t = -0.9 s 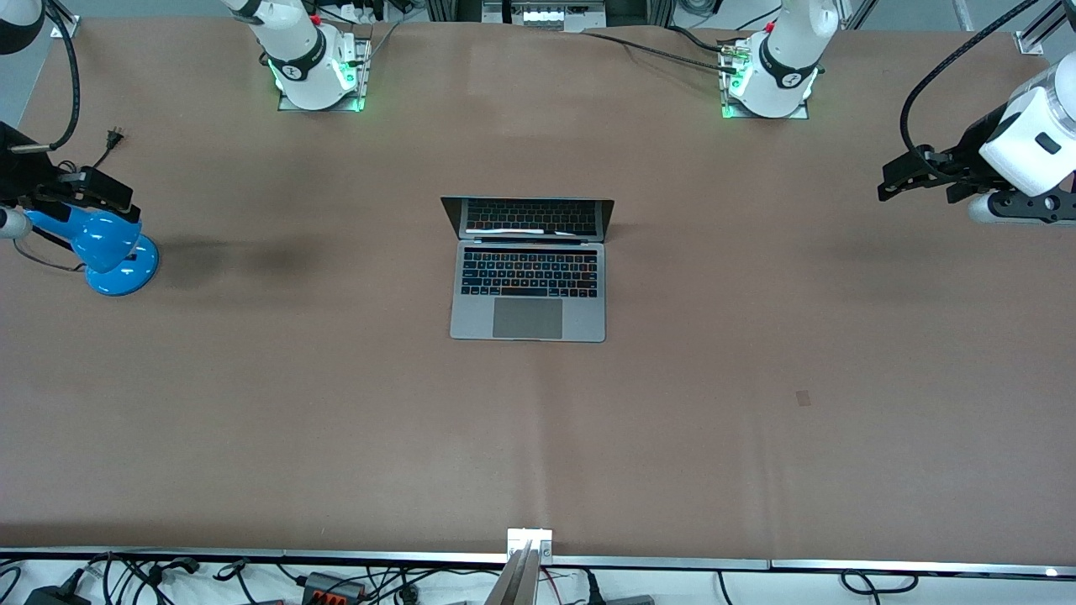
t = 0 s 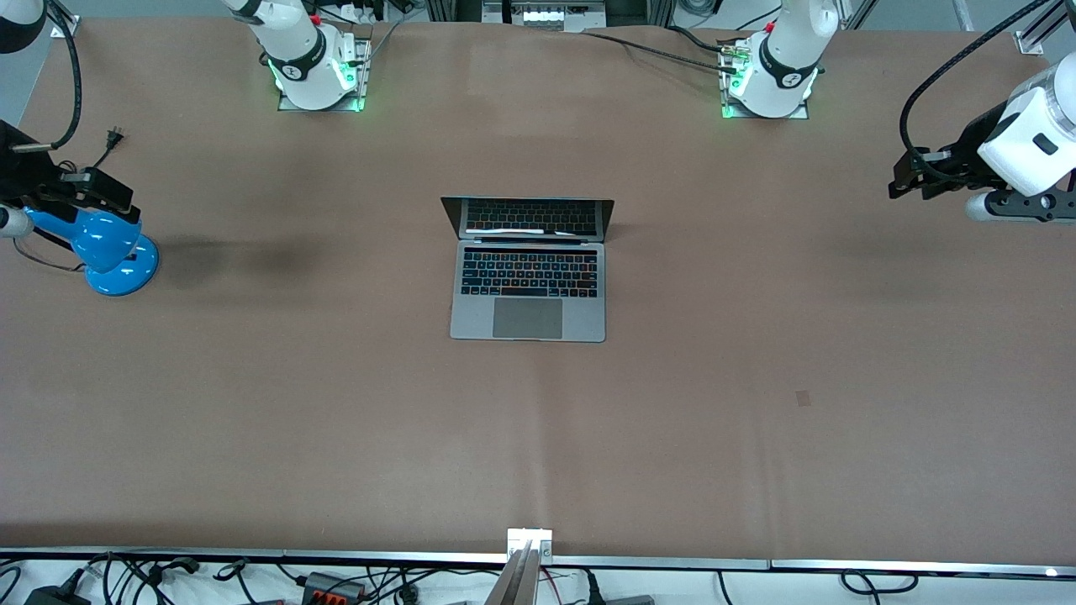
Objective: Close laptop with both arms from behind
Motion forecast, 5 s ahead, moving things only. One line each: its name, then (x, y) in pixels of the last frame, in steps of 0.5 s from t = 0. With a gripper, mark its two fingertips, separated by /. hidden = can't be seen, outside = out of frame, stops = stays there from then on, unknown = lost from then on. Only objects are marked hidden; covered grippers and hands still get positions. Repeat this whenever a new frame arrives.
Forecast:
silver laptop: (528, 269) (528, 269) (528, 269) (528, 269) (528, 269) (528, 269) (528, 270) (528, 276) (528, 287) stops
robot's left gripper: (889, 193)/(924, 195) (904, 188)/(904, 188) (868, 180)/(869, 181) (742, 189)/(742, 190) (640, 173)/(640, 173) (605, 173)/(605, 173) (595, 191)/(595, 191) (589, 208)/(589, 208) (591, 233)/(591, 233) (592, 258)/(593, 258) (590, 276)/(590, 276)
robot's right gripper: (75, 218)/(135, 219) (116, 221)/(128, 222) (181, 202)/(181, 202) (298, 179)/(299, 179) (391, 166)/(391, 166) (450, 161)/(450, 161) (461, 181)/(461, 181) (467, 202)/(467, 202) (474, 234)/(475, 234) (467, 276)/(467, 276) (461, 296)/(462, 296)

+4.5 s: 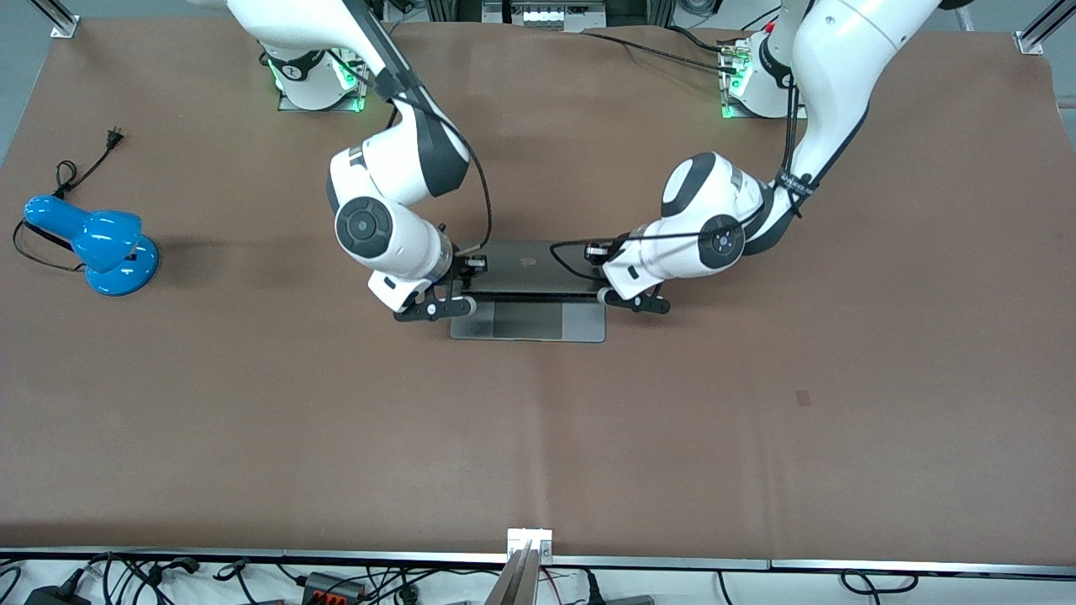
robot's left gripper: (592, 260)/(593, 260) (589, 277)/(590, 277) (590, 287)/(590, 287) (591, 290)/(591, 290) (595, 286)/(596, 286) (653, 238)/(654, 238) (743, 176)/(744, 176) (782, 182)/(792, 182) (838, 200)/(890, 199) (848, 199)/(913, 201) (858, 205)/(925, 204)
robot's right gripper: (466, 278)/(466, 278) (462, 297)/(462, 297) (465, 309)/(465, 309) (466, 311)/(466, 311) (454, 323)/(455, 323) (397, 320)/(398, 320) (315, 313)/(344, 313) (223, 295)/(285, 300) (163, 305)/(224, 313) (58, 298)/(120, 308) (38, 295)/(106, 300)

